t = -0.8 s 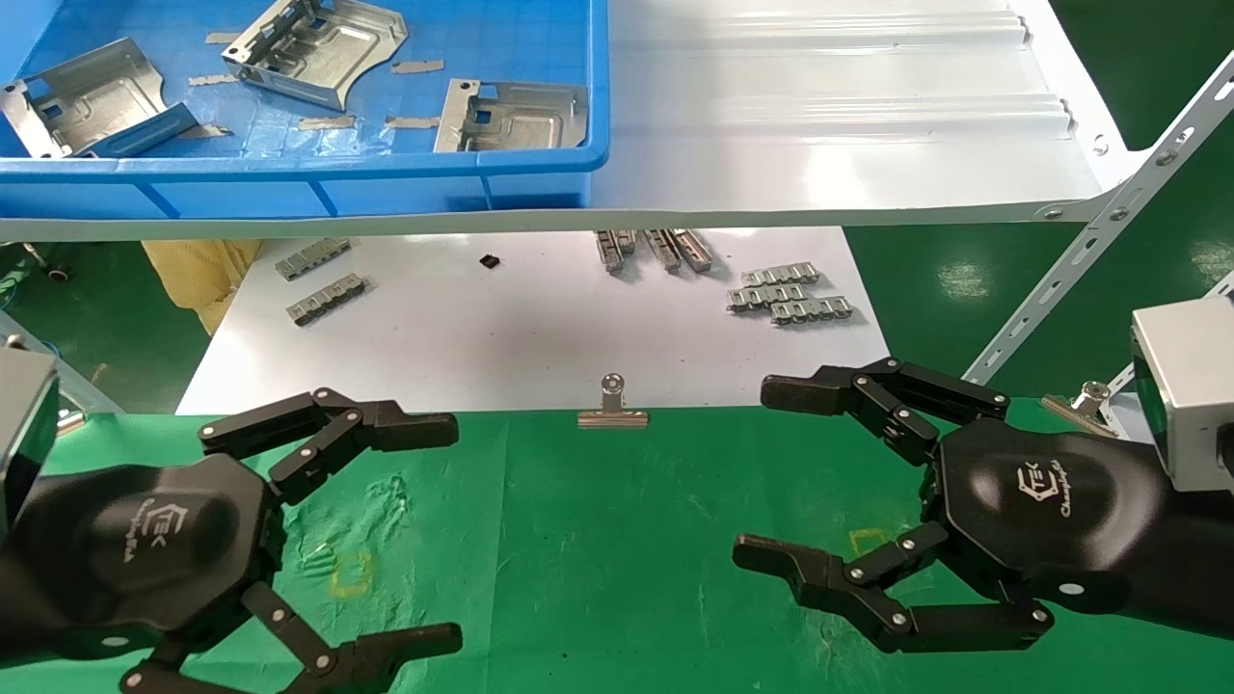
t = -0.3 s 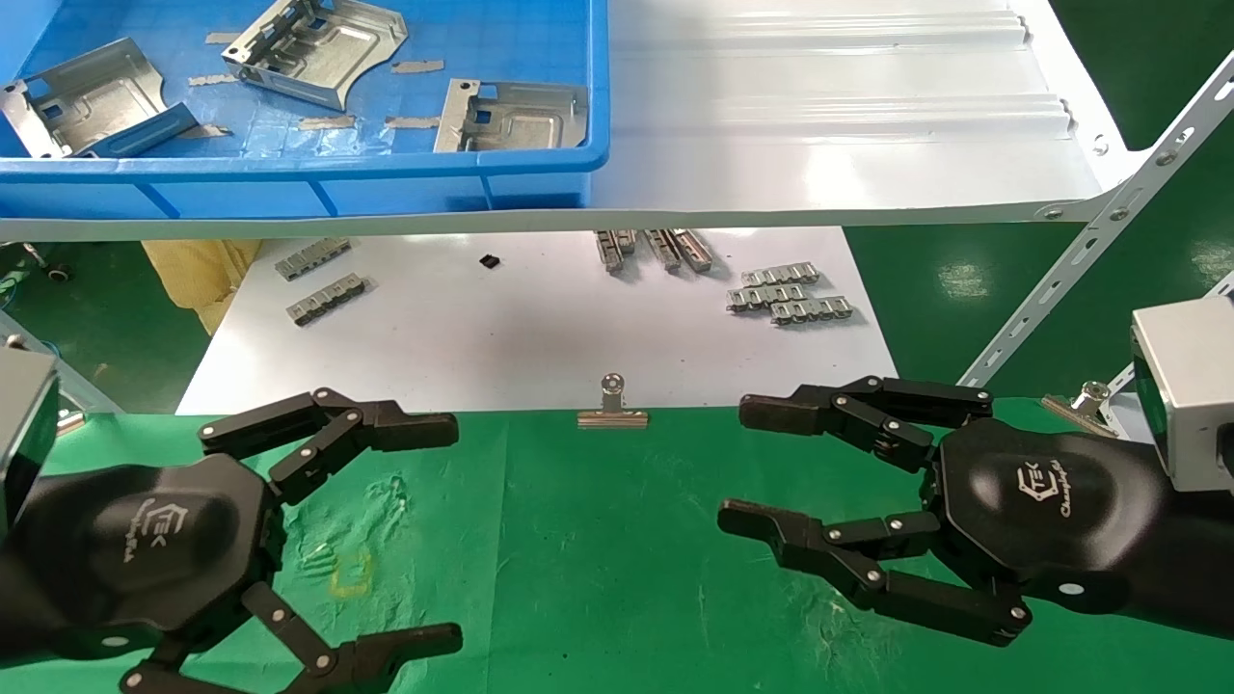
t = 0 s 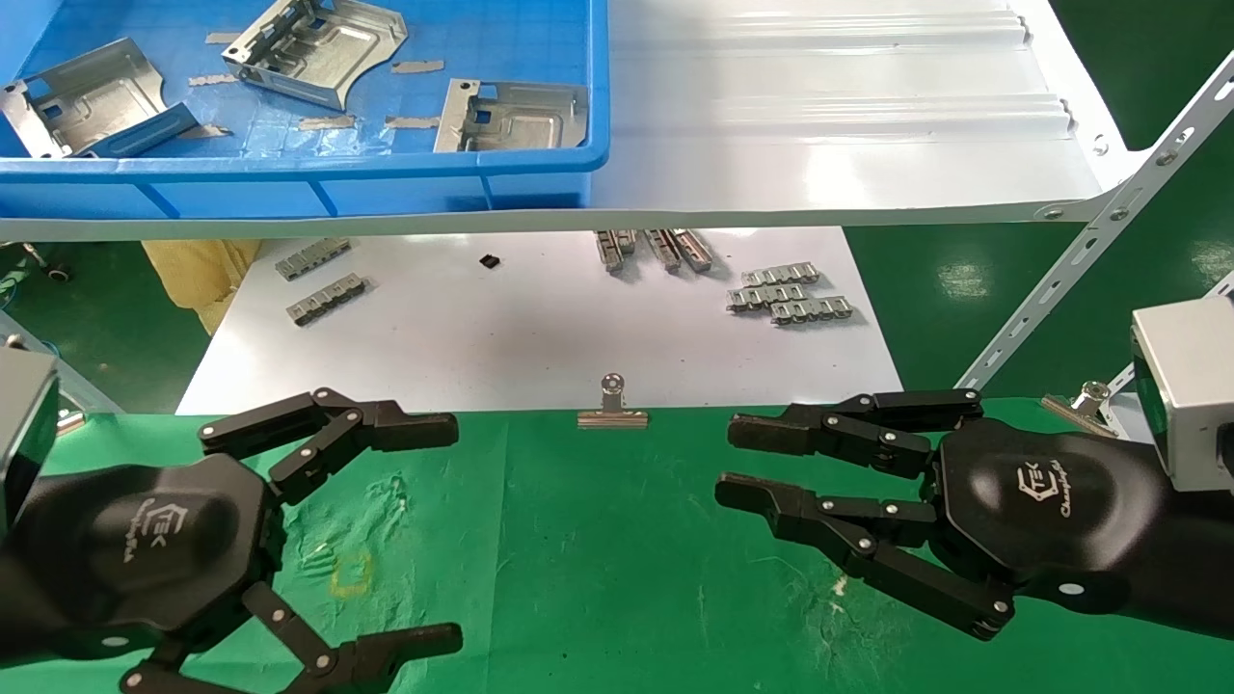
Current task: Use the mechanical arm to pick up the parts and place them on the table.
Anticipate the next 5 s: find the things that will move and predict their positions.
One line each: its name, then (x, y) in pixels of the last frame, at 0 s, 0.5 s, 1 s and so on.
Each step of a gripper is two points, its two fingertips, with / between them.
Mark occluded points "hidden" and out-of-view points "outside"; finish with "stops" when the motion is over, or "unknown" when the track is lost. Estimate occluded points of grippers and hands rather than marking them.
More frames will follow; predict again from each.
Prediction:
silver metal bracket: (318, 44) (318, 44) (318, 44) (318, 44) (318, 44) (332, 27) (391, 49) (424, 234) (379, 451) (362, 538) (352, 555)
robot's left gripper: (452, 594)/(447, 430) (431, 215)/(384, 121) (350, 17)/outside (304, 20)/outside (299, 21)/(250, 0) outside outside (429, 150)/(425, 132) (408, 402)/(408, 387) (390, 489)/(392, 476) (387, 502)/(389, 485)
robot's right gripper: (788, 489)/(794, 434) (785, 467)/(787, 453) (786, 463)/(786, 456) (786, 472)/(788, 448) (792, 502)/(800, 425) (806, 529)/(816, 409) stops

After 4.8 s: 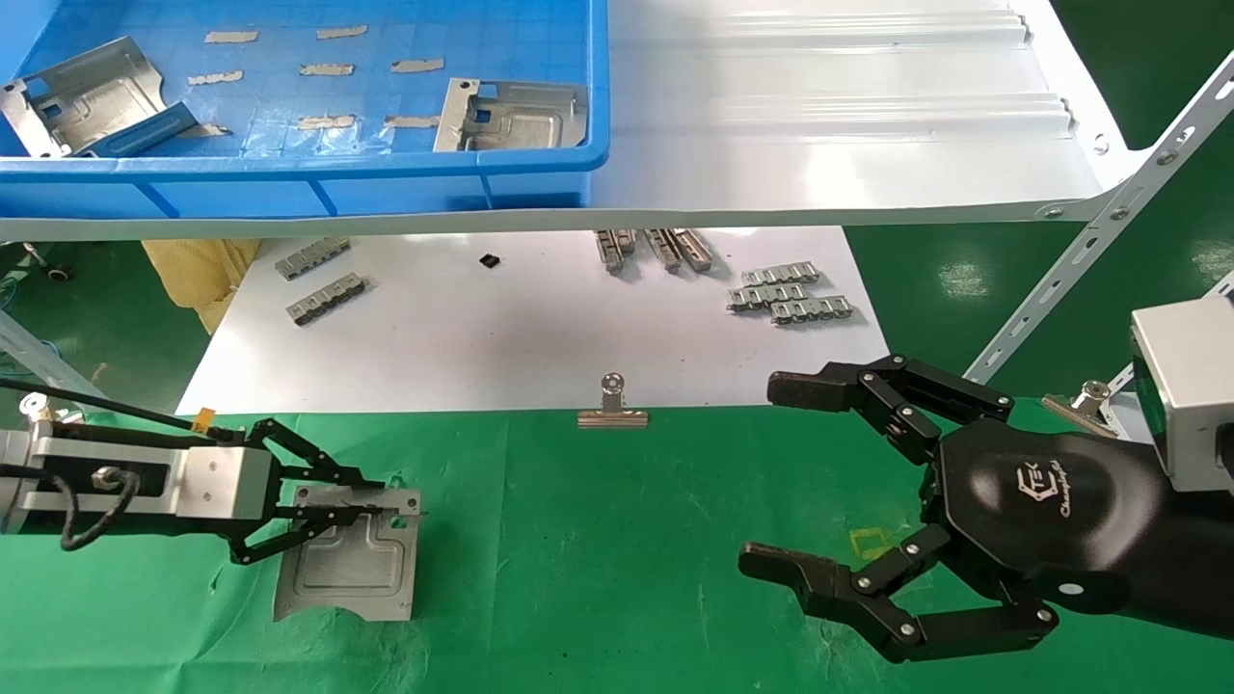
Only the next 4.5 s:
robot's left gripper: (383, 502)/(385, 488) (408, 487)/(408, 458) (418, 484)/(413, 420) (436, 495)/(426, 402) (452, 502)/(439, 395) (458, 529)/(446, 403) (455, 601)/(451, 439) (452, 629)/(452, 453) stops

